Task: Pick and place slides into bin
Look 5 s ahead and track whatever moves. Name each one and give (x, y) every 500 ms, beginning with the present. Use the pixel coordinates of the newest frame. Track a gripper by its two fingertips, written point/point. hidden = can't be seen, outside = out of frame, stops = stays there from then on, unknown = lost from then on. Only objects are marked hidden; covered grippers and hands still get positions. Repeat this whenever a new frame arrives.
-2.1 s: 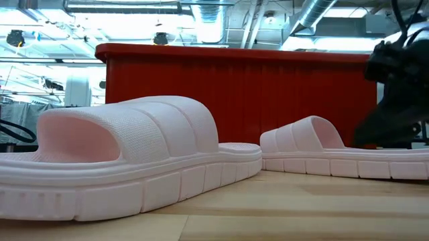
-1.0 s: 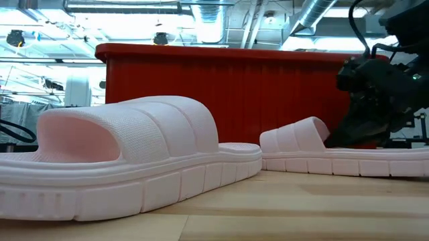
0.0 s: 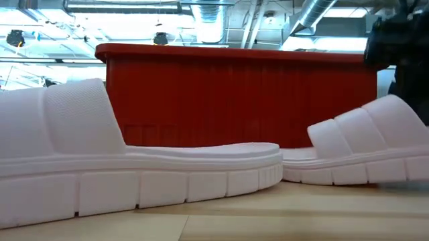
pink slide sandal: (382, 151) (365, 30) hidden hidden (280, 42) hidden hidden hidden hidden hidden hidden
robot's right gripper: (381, 133)/(381, 133) (373, 20)/(373, 20) outside (288, 10)/(288, 10) (290, 66)/(290, 66) (296, 95)/(296, 95) (304, 99)/(304, 99) (303, 100)/(303, 100) (299, 100)/(306, 100) (295, 101)/(303, 101) (297, 97)/(300, 96)

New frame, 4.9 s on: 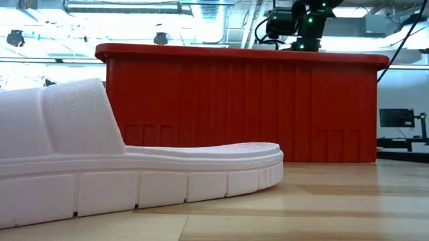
robot's right gripper: (295, 98)/(299, 97) (306, 101)/(303, 98) (304, 113)/(299, 109) (306, 116)/(301, 113) (303, 118)/(299, 115) (306, 130)/(306, 130) (295, 116)/(295, 116) (295, 113)/(295, 113) (286, 112)/(286, 112) (301, 117)/(300, 116) (310, 117)/(306, 116)

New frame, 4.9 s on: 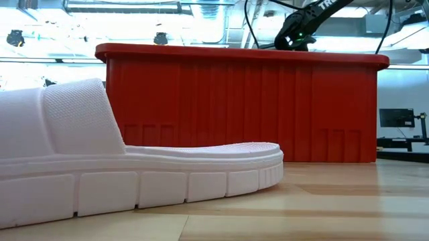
robot's right gripper: (309, 117)/(306, 116) (306, 117)/(300, 114) (299, 110)/(291, 103) (272, 70)/(277, 66) (258, 1)/(266, 9) outside outside outside outside outside/(149, 0) (197, 74)/(198, 83)

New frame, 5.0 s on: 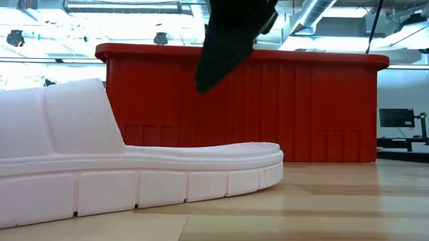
pink slide sandal: (104, 162) (104, 162) (104, 162) (104, 162) (104, 162) (104, 162) (86, 163) (64, 165) (45, 166) (34, 167) (23, 167)
robot's right gripper: (197, 74)/(198, 83) (209, 107)/(202, 110) (273, 117)/(258, 121) (196, 71)/(189, 84) (143, 54)/(134, 58) (115, 79)/(104, 73) (90, 103)/(85, 88) (67, 107)/(61, 91) (14, 64)/(15, 50) (34, 83)/(23, 64) outside

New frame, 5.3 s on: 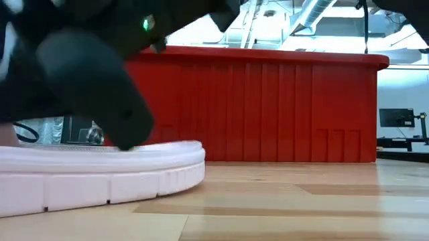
pink slide sandal: (17, 167) (44, 127) (107, 1) hidden hidden (270, 55) hidden hidden hidden hidden hidden
robot's right gripper: outside (21, 108)/(22, 108) outside outside (248, 3)/(248, 3) (267, 58)/(267, 58) (270, 90)/(270, 90) (270, 102)/(270, 102) (272, 120)/(272, 120) (269, 121)/(270, 120) (265, 122)/(269, 119)

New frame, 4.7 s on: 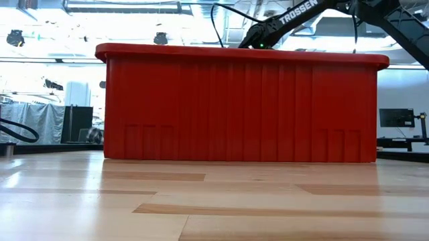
robot's left gripper: outside outside outside outside outside outside outside outside (87, 2)/outside outside (89, 0)/outside
robot's right gripper: (266, 122)/(269, 120) (266, 122)/(270, 119) (266, 122)/(270, 119) (269, 123)/(272, 120) (267, 124)/(275, 118) (258, 81)/(265, 75) outside outside outside outside outside

